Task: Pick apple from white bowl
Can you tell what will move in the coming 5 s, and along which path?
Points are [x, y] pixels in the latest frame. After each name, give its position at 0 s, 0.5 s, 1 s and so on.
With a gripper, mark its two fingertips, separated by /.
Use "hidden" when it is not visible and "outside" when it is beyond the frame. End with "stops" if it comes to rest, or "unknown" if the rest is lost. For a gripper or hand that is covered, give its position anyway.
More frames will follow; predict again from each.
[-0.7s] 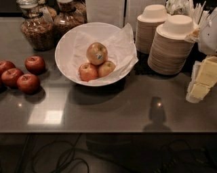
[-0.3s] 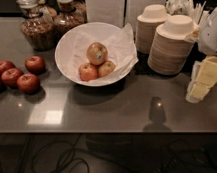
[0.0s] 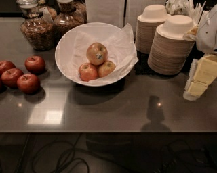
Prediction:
robot gripper with yellow fingers: [190, 98]/[184, 37] [180, 93]/[175, 32] [156, 85]/[153, 29] [129, 77]/[128, 26] [111, 70]/[113, 22] [102, 71]/[107, 25] [93, 73]/[101, 29] [89, 74]/[100, 31] [92, 75]/[103, 34] [91, 68]/[97, 42] [91, 63]/[95, 43]

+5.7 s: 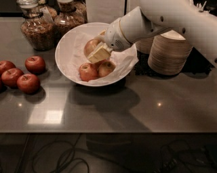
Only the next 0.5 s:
red-green apple with sticker: [95, 49] [94, 39]
robot gripper with yellow fingers: [90, 60]/[94, 40] [90, 51]/[94, 30]

